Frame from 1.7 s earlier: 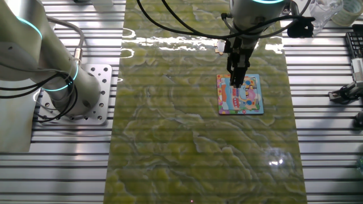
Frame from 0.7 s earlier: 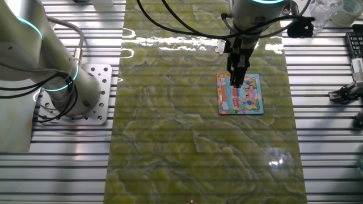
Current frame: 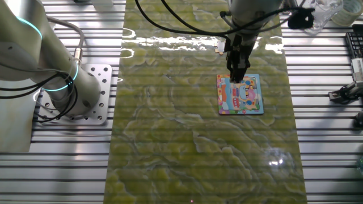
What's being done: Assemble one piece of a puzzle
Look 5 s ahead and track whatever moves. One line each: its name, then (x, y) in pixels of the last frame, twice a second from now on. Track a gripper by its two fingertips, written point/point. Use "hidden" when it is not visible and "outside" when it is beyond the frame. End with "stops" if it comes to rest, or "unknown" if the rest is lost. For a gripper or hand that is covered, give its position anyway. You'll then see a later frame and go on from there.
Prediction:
gripper: (229, 59)/(233, 81) (230, 67)/(232, 74) (231, 71)/(231, 71) (231, 69)/(231, 69) (231, 64)/(231, 64) (230, 56)/(230, 56) (230, 51)/(230, 51) stops

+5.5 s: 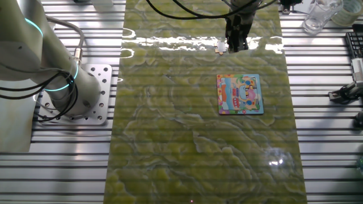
gripper: (231, 51)/(231, 51) (231, 52)/(231, 52) (232, 52)/(232, 52) (231, 52)/(231, 52) (231, 52)/(231, 52) (231, 52)/(231, 52) (232, 53)/(232, 53) (232, 53)/(232, 53) (231, 52)/(231, 52) (226, 46)/(226, 47) (221, 44)/(223, 51)

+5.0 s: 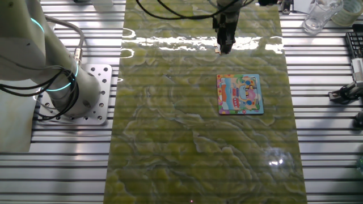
gripper: (221, 44)/(223, 51) (226, 38)/(228, 53) (227, 33)/(229, 52) (224, 33)/(225, 51) (223, 34)/(224, 52) (221, 34)/(222, 52) (219, 38)/(220, 54) stops

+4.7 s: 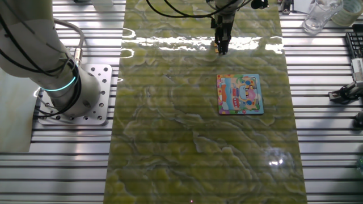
small orange puzzle piece: (220, 47) (220, 47) (220, 47) (220, 47) (220, 47) (220, 47) (220, 47) (220, 47) (221, 47) (224, 50) (229, 57)
gripper: (217, 36)/(221, 54) (216, 38)/(220, 55) (215, 39)/(219, 57) (216, 39)/(219, 56) (217, 39)/(221, 56) (217, 39)/(221, 56) (217, 39)/(221, 56) (217, 41)/(220, 54) (218, 40)/(220, 53) (221, 44)/(224, 57) (226, 52)/(229, 66)

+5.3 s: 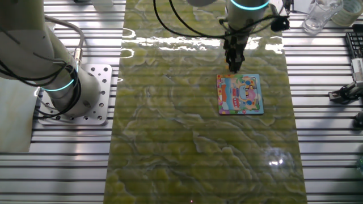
small orange puzzle piece: (232, 64) (234, 72) (239, 81) (242, 83) (242, 84) (243, 86) (245, 94) (249, 94) (252, 93) stops
gripper: (228, 56)/(231, 71) (229, 65)/(233, 80) (235, 73)/(238, 89) (237, 74)/(240, 89) (237, 74)/(241, 89) (238, 77)/(240, 92) (243, 84)/(245, 99) (247, 85)/(249, 101) (250, 84)/(252, 99) stops

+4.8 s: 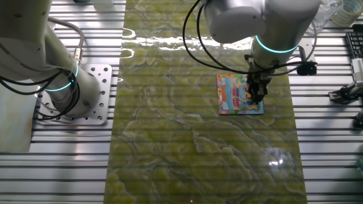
gripper: (250, 85)/(252, 100) (250, 85)/(252, 101) (250, 86)/(252, 101) (249, 85)/(251, 101) (249, 85)/(251, 101) (249, 86)/(251, 101) (249, 86)/(251, 101) (249, 83)/(252, 102) (251, 78)/(254, 99) (251, 77)/(253, 94) (251, 85)/(252, 89)

